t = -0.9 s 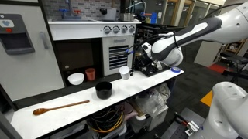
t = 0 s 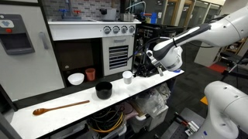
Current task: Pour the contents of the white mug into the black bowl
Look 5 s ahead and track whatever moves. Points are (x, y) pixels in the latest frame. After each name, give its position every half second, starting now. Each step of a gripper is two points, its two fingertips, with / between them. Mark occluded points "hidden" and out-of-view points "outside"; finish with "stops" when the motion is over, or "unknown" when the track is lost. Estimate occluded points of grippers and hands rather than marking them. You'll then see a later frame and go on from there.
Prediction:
white mug: (128, 77) (127, 79) (125, 79) (124, 81) (122, 82) (121, 83) stops
gripper: (134, 75)/(134, 76) (133, 77)/(133, 77) (131, 78)/(132, 78) (130, 79)/(130, 80) (128, 80)/(128, 81) (127, 81)/(127, 82) (126, 82)/(126, 83) (126, 83)/(126, 83) (126, 82)/(126, 85) (127, 78)/(128, 86) (127, 76)/(128, 83)

